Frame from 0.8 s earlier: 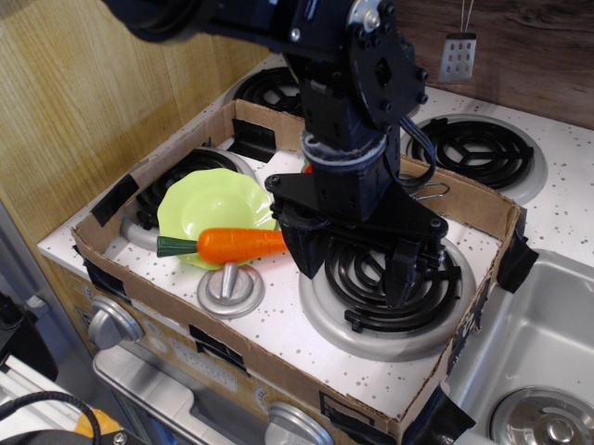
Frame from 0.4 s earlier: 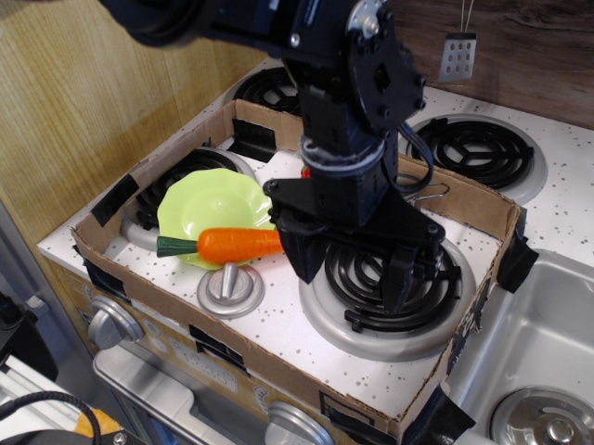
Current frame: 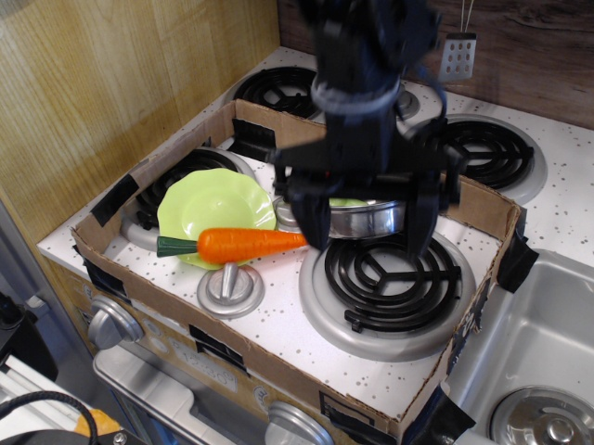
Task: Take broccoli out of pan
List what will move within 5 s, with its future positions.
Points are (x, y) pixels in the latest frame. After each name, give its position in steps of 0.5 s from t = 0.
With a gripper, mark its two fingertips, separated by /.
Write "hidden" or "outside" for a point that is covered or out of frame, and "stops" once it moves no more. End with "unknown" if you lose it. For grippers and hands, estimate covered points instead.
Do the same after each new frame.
green toy broccoli: (343, 197) (343, 197) (343, 197) (343, 197) (343, 197) (343, 196) (344, 197) (348, 187) (346, 139) (299, 131) (239, 142)
black robot gripper: (318, 248)/(417, 255) (326, 218)/(415, 220) (333, 187)/(413, 184) (336, 165)/(408, 159) (321, 180)/(390, 172) (317, 202)/(384, 193) (319, 209)/(381, 204) (324, 202)/(380, 198) (321, 157)/(379, 152) (272, 148)/(332, 147) (212, 160)/(272, 160)

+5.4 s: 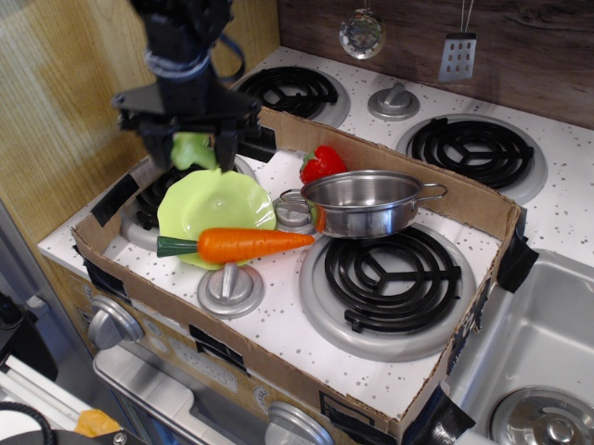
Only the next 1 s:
green toy broccoli: (192, 151) (172, 200) (129, 229)
black robot gripper: (163, 170)/(225, 171) (143, 221)/(207, 220) (99, 251)/(163, 248)

